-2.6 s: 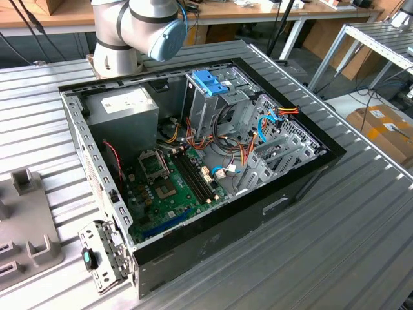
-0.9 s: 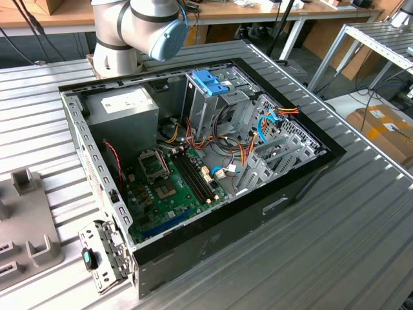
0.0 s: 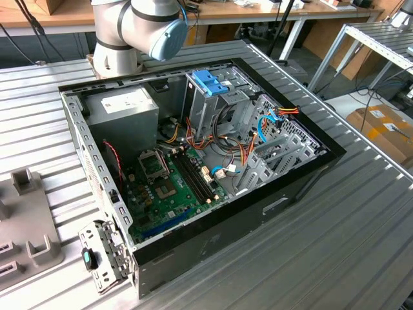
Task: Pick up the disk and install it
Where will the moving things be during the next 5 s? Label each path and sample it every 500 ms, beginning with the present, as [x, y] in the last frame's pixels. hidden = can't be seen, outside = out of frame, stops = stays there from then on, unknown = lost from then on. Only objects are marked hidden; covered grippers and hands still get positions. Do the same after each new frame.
hard disk in blue caddy: hidden hidden hidden hidden hidden hidden hidden [2, 106] [4, 97] [6, 89] [8, 81]

